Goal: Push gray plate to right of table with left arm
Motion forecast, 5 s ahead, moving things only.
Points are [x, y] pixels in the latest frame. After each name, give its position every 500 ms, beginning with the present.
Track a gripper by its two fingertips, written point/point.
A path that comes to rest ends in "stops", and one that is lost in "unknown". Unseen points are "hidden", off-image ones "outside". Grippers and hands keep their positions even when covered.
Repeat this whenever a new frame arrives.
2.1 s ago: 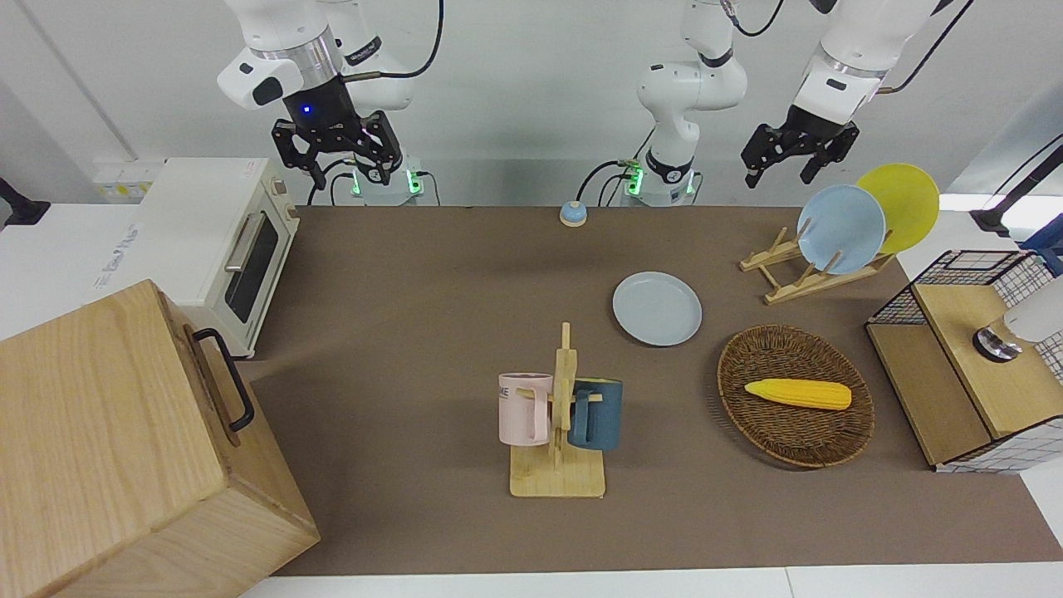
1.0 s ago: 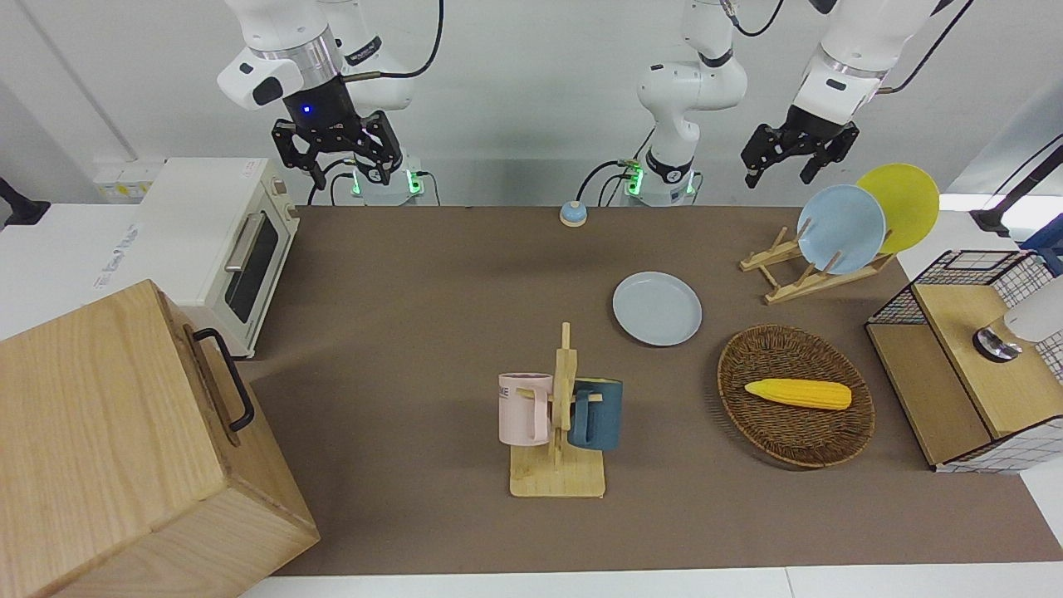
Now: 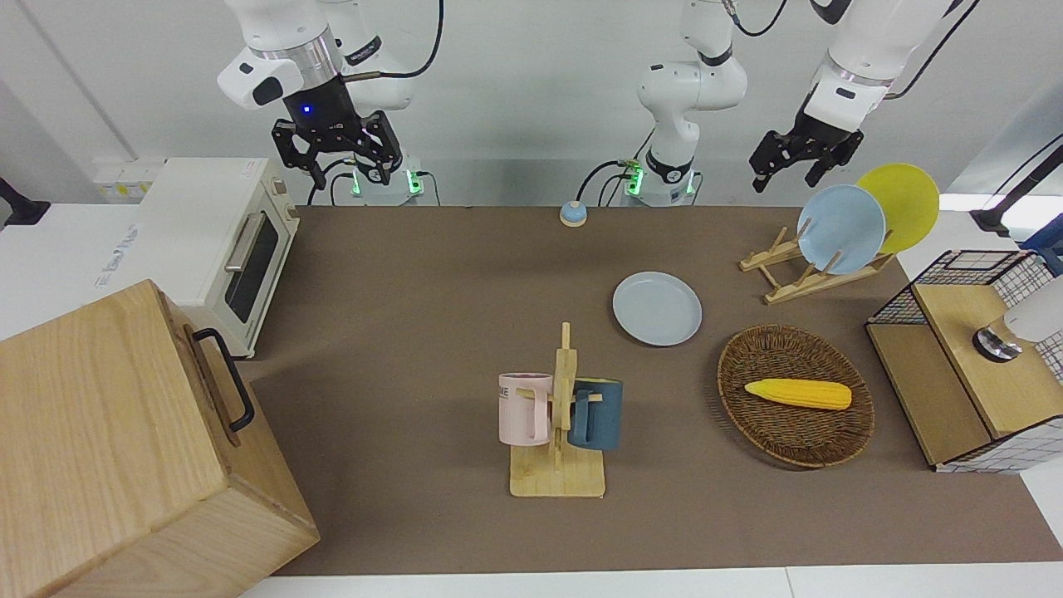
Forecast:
right gripper: [757, 191]/[811, 186] [745, 217]/[794, 211] [733, 243]/[777, 236] [722, 255]/[765, 250] [709, 267]/[750, 262] [699, 281]/[731, 277] [690, 295]/[711, 292] [681, 307]/[693, 306] [685, 306]/[693, 306] [686, 306]/[691, 306] [677, 306]/[682, 305]

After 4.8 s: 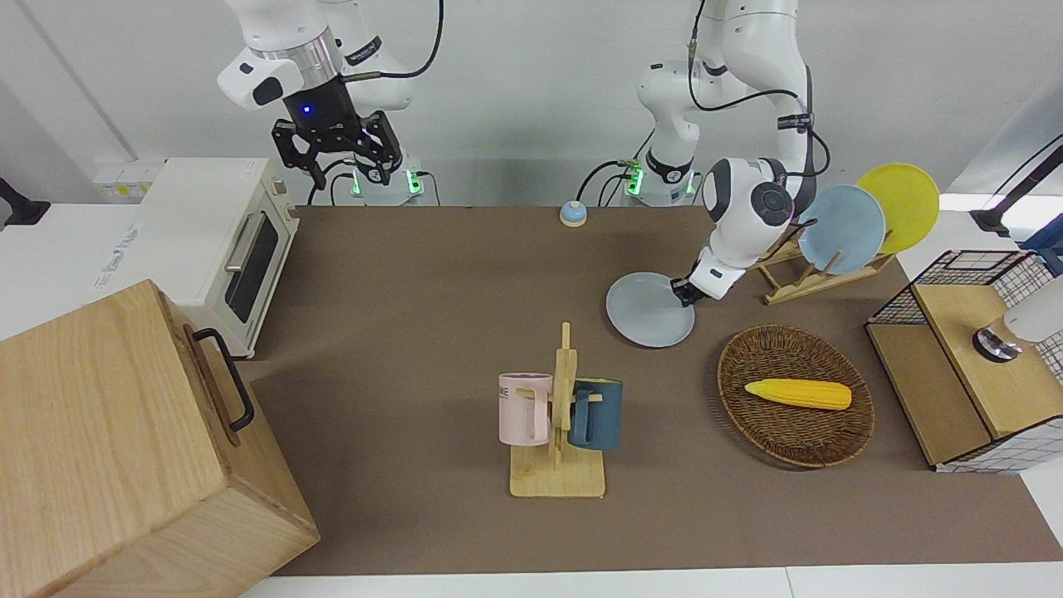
gray plate: [649, 309] [635, 309] [601, 309] [576, 309] [553, 305] [530, 301] [503, 298] [494, 297] [476, 296] stops
right gripper: [683, 306]/[688, 306] [669, 306]/[674, 304] [634, 306]/[639, 304] [611, 303]/[616, 302] [588, 299]/[593, 298] [565, 294]/[570, 294] [540, 293]/[545, 293] [530, 292]/[535, 291] [508, 290]/[521, 290] [492, 287]/[526, 284] [507, 281]/[551, 277]

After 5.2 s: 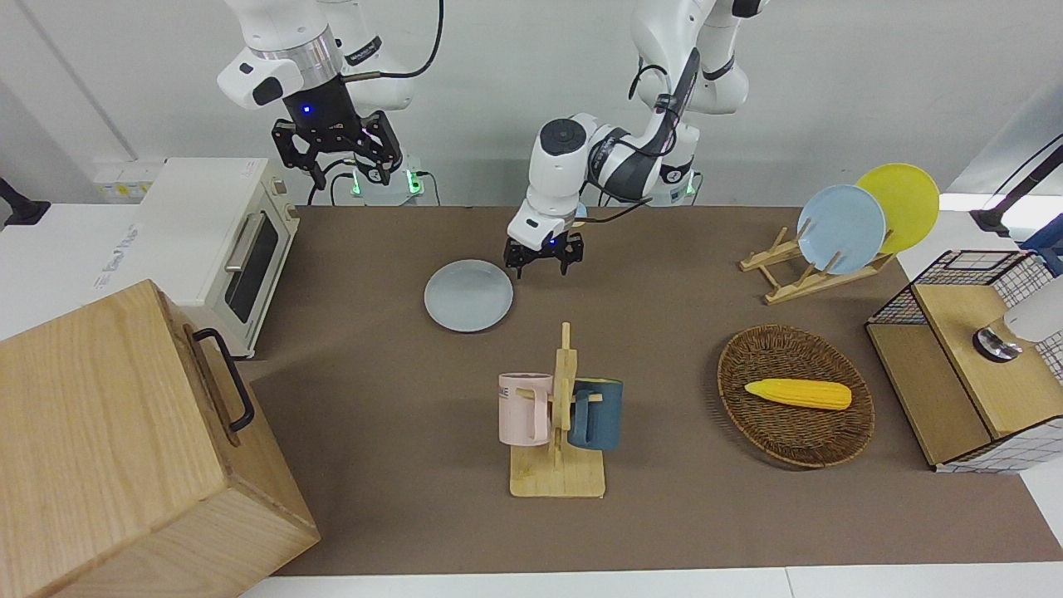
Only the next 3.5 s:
right gripper: [518, 277]/[563, 274] [578, 278]/[625, 273] [638, 284]/[686, 278] [685, 276]/[733, 270] [718, 254]/[768, 247] [733, 227]/[786, 221] [744, 210]/[798, 205] [746, 208]/[801, 203]

